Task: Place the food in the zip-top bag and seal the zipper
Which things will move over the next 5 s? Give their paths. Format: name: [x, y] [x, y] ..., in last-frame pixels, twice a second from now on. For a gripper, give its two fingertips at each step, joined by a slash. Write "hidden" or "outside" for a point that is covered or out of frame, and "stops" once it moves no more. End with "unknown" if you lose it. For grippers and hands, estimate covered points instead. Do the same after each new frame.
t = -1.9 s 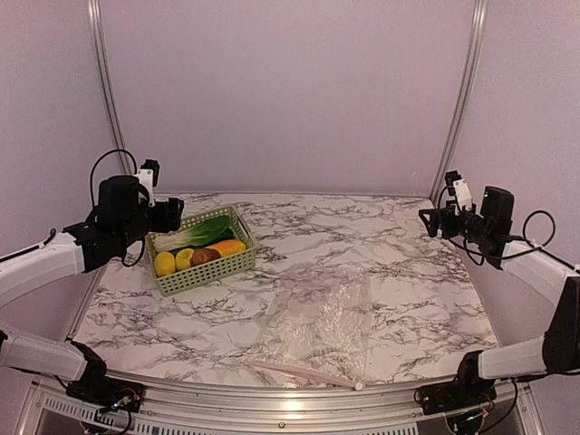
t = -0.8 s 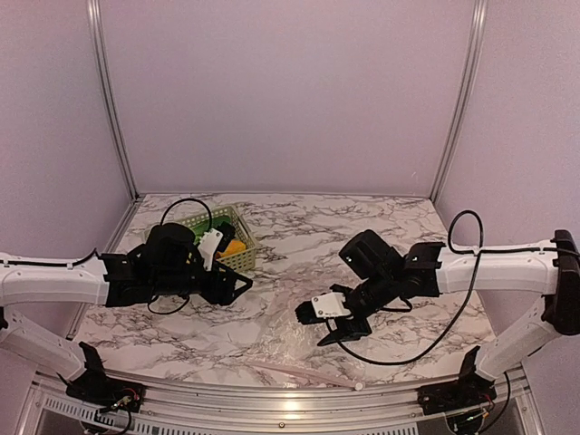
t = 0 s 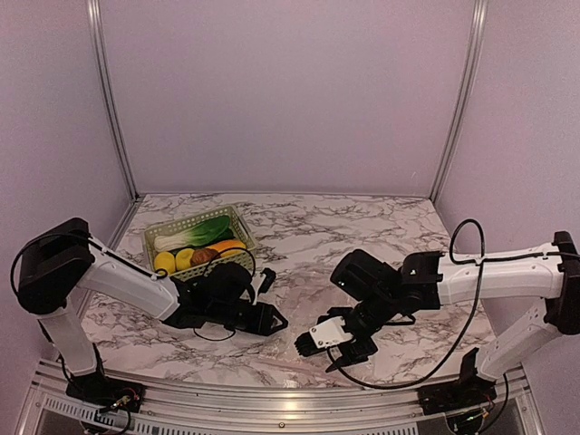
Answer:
clear zip-top bag: [315, 324] [337, 287] [333, 265] [333, 264] [333, 264] [337, 266] [342, 257] [349, 220] [352, 193] [346, 232] [345, 234]
robot's left gripper: [277, 323]/[287, 324] [305, 281]/[305, 281] [306, 264]/[306, 264] [309, 261]/[309, 261] [311, 259]/[311, 259] [311, 260]/[311, 260] [306, 262]/[312, 257] [255, 215]/[284, 214] [190, 221]/[225, 226] [187, 248]/[214, 248] [192, 259]/[215, 258]
robot's right gripper: [328, 369]/[315, 344] [345, 318]/[344, 293] [350, 306]/[353, 285] [349, 304]/[353, 282] [348, 302]/[352, 280] [345, 312]/[348, 287] [358, 277]/[358, 277] [403, 201]/[403, 201] [357, 232]/[357, 232] [346, 251]/[346, 251] [346, 254]/[346, 254]

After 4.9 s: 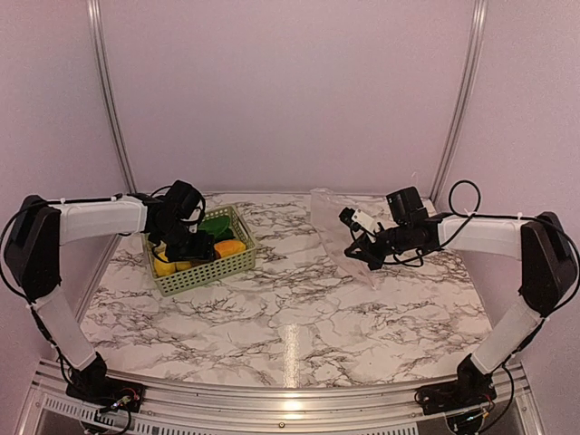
clear zip-top bag: [345, 234] [345, 232] [341, 220] [330, 218] [323, 219] [336, 234] [341, 239] [337, 232] [337, 225] [337, 211] [341, 195]
brown potato: [205, 258] [204, 242] [238, 222] [281, 217] [300, 221] [304, 210] [309, 217] [316, 219] [344, 233] [360, 237] [355, 228]
robot's left gripper: [190, 258]/[215, 258] [193, 255]/[212, 254] [214, 212]/[231, 209] [269, 222]/[284, 217] [288, 228]/[303, 221] [289, 218]/[304, 210] [304, 226]/[318, 216] [301, 218]/[320, 205] [276, 196]/[299, 182] [310, 217]/[316, 214] [297, 214]/[314, 206]
robot's right gripper: [346, 254]/[346, 254] [346, 253]/[346, 253] [339, 214]/[339, 214] [316, 226]/[316, 226] [321, 215]/[321, 215] [317, 224]/[317, 224] [320, 220]/[320, 220] [324, 215]/[324, 215] [329, 204]/[329, 204] [330, 205]/[330, 205] [362, 172]/[362, 172]

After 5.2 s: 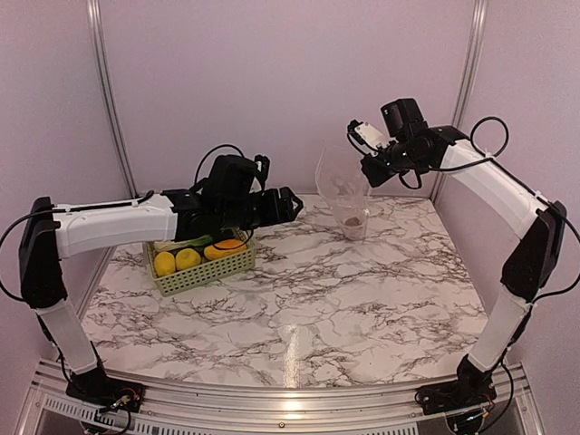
clear zip-top bag: [344, 190] [370, 163] [368, 185] [353, 200] [351, 201] [351, 201] [351, 201] [342, 210] [339, 207] [337, 208] [333, 216]
brown potato: [353, 227] [361, 200] [381, 215] [371, 231] [370, 232] [370, 232] [371, 232] [369, 233] [363, 232] [361, 232] [354, 237]
orange-yellow mango: [226, 249] [226, 249] [226, 249] [226, 250] [227, 252] [228, 250] [229, 213] [285, 202] [317, 214] stops
robot's left gripper: [275, 212]/[302, 205] [179, 214]/[208, 214] [200, 233]/[222, 239] [205, 240]/[229, 250] [213, 247]/[233, 259] [220, 250]/[234, 259] [214, 211]/[229, 216] [274, 204]/[288, 201] [309, 221]/[321, 212] [311, 217]/[322, 204] [309, 209]/[317, 193]
robot's right gripper: [365, 171]/[365, 171] [400, 150]/[400, 150] [370, 175]/[370, 175] [358, 191]/[358, 191] [356, 191]/[356, 191] [355, 192]/[355, 192] [356, 192]/[356, 192] [338, 202]/[338, 202] [333, 197]/[333, 197] [334, 199]/[334, 199] [322, 207]/[322, 207]

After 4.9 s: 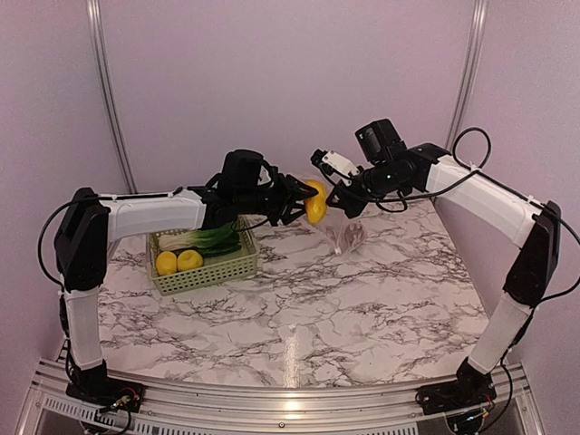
clear zip-top bag: [333, 216] [333, 218] [346, 203] [385, 153] [355, 215] [352, 216] [352, 216] [352, 216] [352, 216] [350, 215] [343, 212]
brown potato: [353, 235] [354, 244] [360, 242] [409, 172] [385, 236] [381, 238] [381, 238] [381, 238] [381, 238] [378, 238] [371, 239]
orange-yellow mango: [314, 202] [335, 234] [350, 232] [399, 170] [370, 239] [367, 240] [367, 240] [367, 240] [367, 240] [364, 241] [357, 241]
green bok choy: [198, 236] [198, 236] [198, 236] [198, 236] [198, 236] [198, 236] [198, 236] [201, 236] [206, 225] [216, 204] [251, 143]
robot's left gripper: [309, 209]/[317, 193] [308, 205]/[321, 180] [299, 173]/[314, 152] [210, 206]/[239, 201] [191, 213]/[219, 229] [208, 214]/[226, 236] [215, 222]/[228, 246] [221, 229]/[229, 247] [217, 212]/[221, 218] [219, 182]/[220, 183] [236, 127]/[237, 127]
robot's right gripper: [328, 203]/[328, 203] [324, 202]/[324, 202] [355, 174]/[355, 174] [385, 144]/[385, 144] [349, 203]/[349, 203] [347, 204]/[347, 204] [347, 203]/[347, 203] [347, 204]/[347, 204] [347, 204]/[347, 204] [347, 201]/[347, 201] [341, 198]/[341, 198]

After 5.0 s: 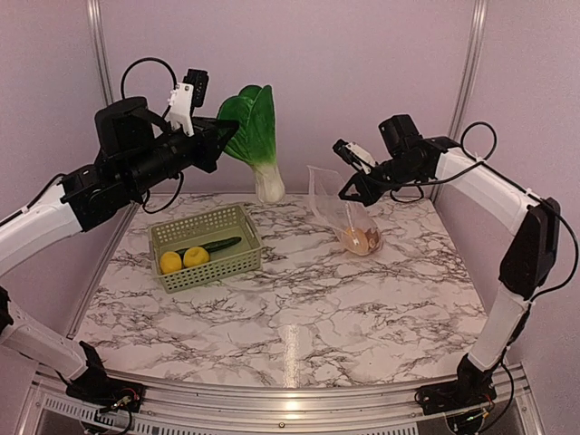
clear zip-top bag: [343, 212] [332, 214] [332, 217] [331, 212] [342, 217] [339, 221] [342, 224] [333, 234] [326, 239] stops
brown potato: [371, 239] [354, 241] [350, 245] [331, 244] [355, 250] [345, 262] [354, 276] [354, 280] stops
orange-yellow mango: [356, 241] [342, 244] [336, 244] [320, 241] [342, 247] [332, 252] [338, 261] [339, 266] stops
green bok choy: [254, 138] [299, 138] [313, 151] [312, 171] [325, 174] [333, 181] [338, 222] [326, 237] [318, 245] [316, 247] [318, 251]
robot's left gripper: [236, 125]/[237, 125] [279, 130]/[280, 130] [292, 140]/[293, 140] [287, 163]/[288, 163] [306, 158]/[307, 159] [313, 181]/[314, 181] [306, 171]/[340, 177] [288, 180]/[306, 175] [293, 210]/[299, 208] [289, 224]/[299, 220] [279, 231]/[297, 222]
robot's right gripper: [341, 197]/[341, 197] [336, 195]/[336, 195] [336, 192]/[336, 192] [340, 185]/[340, 185] [340, 188]/[340, 188] [350, 176]/[350, 176] [351, 174]/[351, 174] [332, 185]/[332, 185] [322, 196]/[322, 196] [325, 197]/[325, 197] [321, 208]/[321, 208]

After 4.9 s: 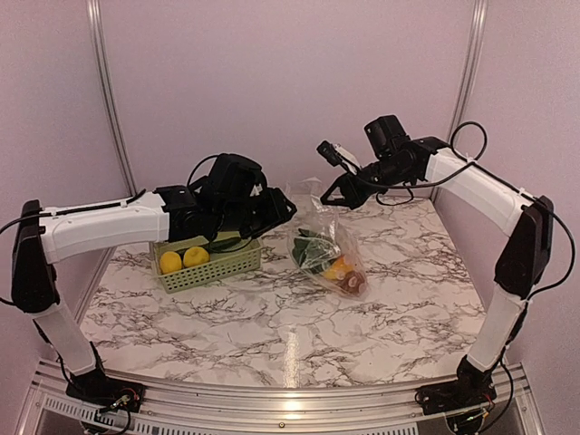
clear zip-top bag: [324, 241] [331, 242] [339, 236] [351, 218] [357, 215] [348, 225] [346, 228] [344, 229] [343, 228] [335, 223] [332, 226]
brown potato: [352, 283] [356, 282] [362, 276] [369, 253] [377, 230] [377, 238] [376, 240] [375, 240] [374, 241] [363, 250] [355, 257]
orange-yellow mango: [337, 268] [344, 271] [348, 270] [353, 250] [360, 223] [358, 227] [357, 229] [356, 229] [356, 230] [344, 242] [338, 250]
green bok choy: [316, 250] [324, 254] [332, 254] [347, 239] [358, 228] [348, 235] [345, 238] [344, 239] [343, 239] [336, 246] [332, 252]
yellow apple: [196, 258] [196, 258] [196, 258] [196, 258] [196, 258] [196, 258] [196, 258] [195, 258] [199, 237] [263, 191] [321, 187]
robot's left gripper: [277, 220]/[295, 210] [298, 237]/[298, 237] [310, 215]/[310, 215] [320, 193]/[333, 186] [227, 211]/[252, 207] [173, 243]/[208, 240] [184, 245]/[212, 245] [181, 253]/[208, 255] [186, 249]/[208, 250] [257, 166]/[281, 167] [316, 178]/[339, 186]
robot's right gripper: [323, 202]/[323, 202] [326, 215]/[326, 214] [342, 223]/[345, 220] [377, 160]/[377, 160] [358, 191]/[358, 191] [348, 206]/[348, 206] [346, 208]/[346, 208] [344, 208]/[344, 208] [344, 208]/[344, 208] [342, 192]/[342, 192] [338, 193]/[338, 193]

